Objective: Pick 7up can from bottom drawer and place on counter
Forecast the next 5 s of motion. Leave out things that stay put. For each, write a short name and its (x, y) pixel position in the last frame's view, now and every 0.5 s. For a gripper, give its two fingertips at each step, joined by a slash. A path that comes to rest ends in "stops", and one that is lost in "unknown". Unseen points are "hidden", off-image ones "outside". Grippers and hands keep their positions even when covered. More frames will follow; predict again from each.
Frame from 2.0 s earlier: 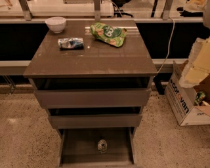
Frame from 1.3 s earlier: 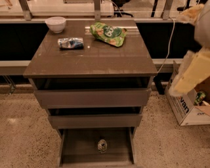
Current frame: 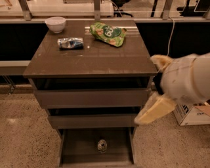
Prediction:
robot gripper: (136, 122)/(152, 58) (127, 130)/(143, 71) (118, 138)/(134, 83) (111, 145)/(129, 96) (106, 151)/(128, 110) (104, 154)/(128, 118) (104, 150)/(128, 115) (108, 144)/(131, 110) (107, 145)/(129, 109) (106, 147)/(128, 114) (107, 150)/(127, 120)

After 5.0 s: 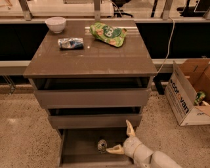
silver and green 7up can: (102, 146) (102, 146) (102, 146) (102, 146) (102, 146) (102, 147) (101, 148) (100, 148) (100, 148) (100, 147) (98, 145)
robot gripper: (107, 150)/(127, 120) (103, 157)/(122, 130) (99, 161)/(117, 136) (96, 160)/(113, 135) (93, 158)/(109, 134) (92, 155)/(105, 135) (94, 149)/(100, 139) (92, 155)/(105, 136) (92, 156)/(106, 137) (94, 151)/(103, 140) (94, 148)/(99, 137)

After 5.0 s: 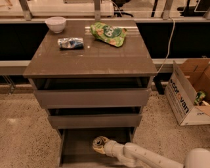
silver and green 7up can: (98, 145) (98, 140) (102, 135) (103, 131) (105, 127) (104, 121) (100, 115) (105, 93) (111, 74) (118, 55) (127, 50)
robot gripper: (94, 148)/(99, 137) (94, 144)/(99, 132) (99, 141)/(102, 126) (101, 136)/(103, 122) (103, 132)/(104, 117) (103, 127)/(103, 111) (101, 120)/(97, 103) (103, 99)/(101, 80) (109, 78)/(108, 60) (115, 58)/(117, 42) (123, 50)/(127, 38)

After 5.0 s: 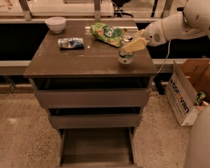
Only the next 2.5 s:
robot gripper: (123, 50)/(127, 38) (124, 50)/(128, 39) (124, 51)/(128, 39) (124, 54)/(130, 38) (132, 60)/(141, 39) (140, 64)/(149, 41)

